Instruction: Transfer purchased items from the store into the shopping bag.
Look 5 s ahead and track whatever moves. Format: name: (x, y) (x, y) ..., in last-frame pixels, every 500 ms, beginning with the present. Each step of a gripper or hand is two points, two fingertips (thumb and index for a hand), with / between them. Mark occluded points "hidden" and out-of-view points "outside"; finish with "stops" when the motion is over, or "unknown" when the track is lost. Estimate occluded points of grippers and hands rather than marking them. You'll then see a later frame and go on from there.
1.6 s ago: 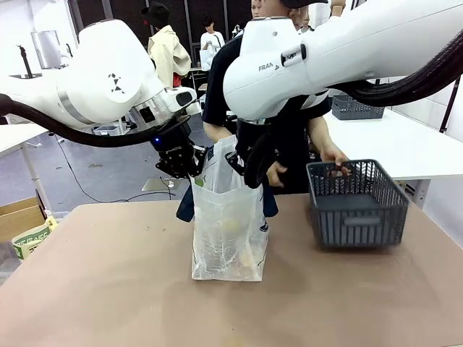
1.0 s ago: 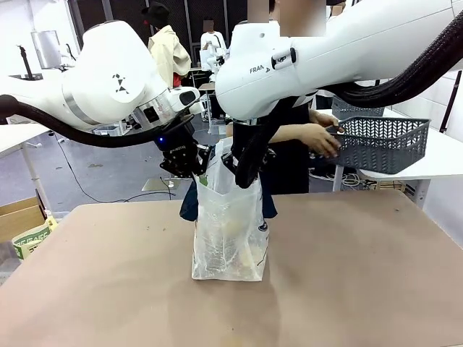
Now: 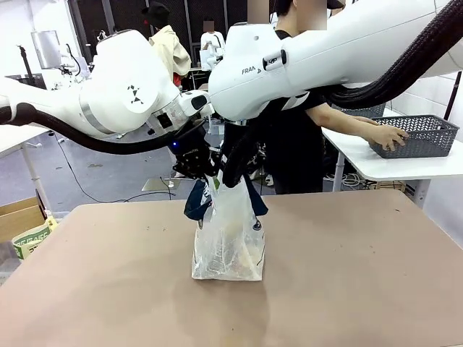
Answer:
dark gray plastic basket: (358, 106) (358, 106) (358, 106) (358, 106) (358, 106) (358, 106) (358, 106) (357, 108) (373, 120) (386, 121) (387, 121)
hand on the left: (408, 135)/(404, 144) (360, 163)/(356, 172) (313, 191)/(307, 200) (297, 197)/(291, 205) (302, 194)/(297, 203) (310, 193)/(305, 202) stops
hand on the right: (372, 124)/(381, 125) outside outside outside outside outside (335, 102)/(340, 101) (333, 101)/(339, 102) (360, 119)/(361, 114) (374, 120)/(377, 114) (366, 109)/(373, 106)
robot's left gripper: (217, 188)/(217, 188) (218, 188)/(218, 188) (219, 188)/(218, 188) (220, 188)/(219, 188) (222, 189)/(222, 189) (222, 189)/(222, 189) (222, 189)/(222, 189) (228, 186)/(218, 189) (233, 175)/(209, 182) (238, 170)/(207, 181) (242, 181)/(211, 190)

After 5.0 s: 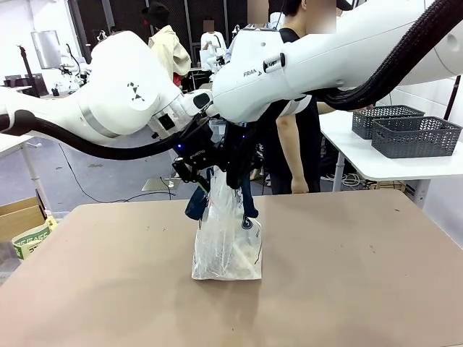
hand on the left: (308, 192)/(303, 201) (302, 192)/(297, 202) (298, 193)/(293, 202) (298, 192)/(291, 202) (277, 185)/(274, 196) (263, 178)/(263, 188) (261, 173)/(262, 182) (262, 171)/(263, 181) (263, 175)/(266, 184) (265, 178)/(268, 188) (265, 180)/(268, 189)
hand on the right: (366, 109)/(373, 106) outside outside outside (260, 174)/(259, 181) (260, 172)/(259, 179) (261, 169)/(258, 176) (262, 167)/(258, 174) (265, 169)/(260, 175) (267, 172)/(261, 177) (268, 173)/(262, 178)
robot's left gripper: (242, 181)/(211, 190) (240, 184)/(215, 190) (230, 189)/(219, 191) (224, 189)/(223, 189) stops
robot's right gripper: (232, 185)/(232, 185) (232, 186)/(232, 185) (232, 186)/(231, 186) (230, 186)/(229, 186) (231, 186)/(228, 186) (245, 178)/(224, 174) (266, 165)/(234, 155) (289, 147)/(259, 137) (309, 139)/(288, 132) (322, 153)/(309, 157) (321, 154)/(308, 158)

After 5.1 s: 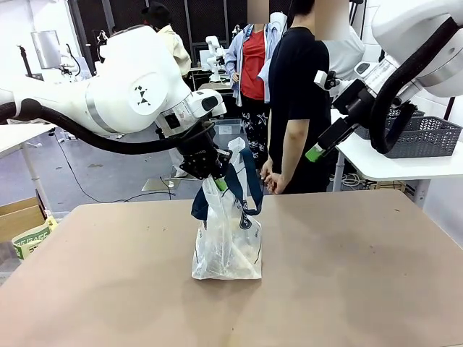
white shopping bag with navy handles: (229, 217) (220, 209) (206, 194) (169, 163) (122, 156) (72, 175) (56, 187) (49, 200) (48, 203) (52, 211) (59, 218)
robot's left gripper: (224, 189)/(223, 189) (214, 187)/(214, 187) (192, 157)/(191, 157) (157, 129)/(156, 129) (101, 116)/(100, 116) (53, 136)/(52, 136) (24, 150)/(23, 150) (18, 166)/(17, 166) (16, 171)/(15, 171) (26, 178)/(25, 178) (32, 193)/(31, 193)

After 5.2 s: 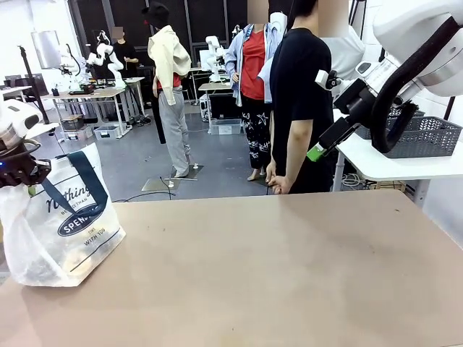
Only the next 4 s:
robot's left gripper: (32, 193)/(31, 194) (32, 194)/(30, 194) (40, 189)/(23, 192) (56, 177)/(19, 183) (62, 167)/(19, 172) (70, 158)/(27, 159) (125, 160)/(93, 163) (149, 151)/(129, 154) (155, 150)/(139, 153)

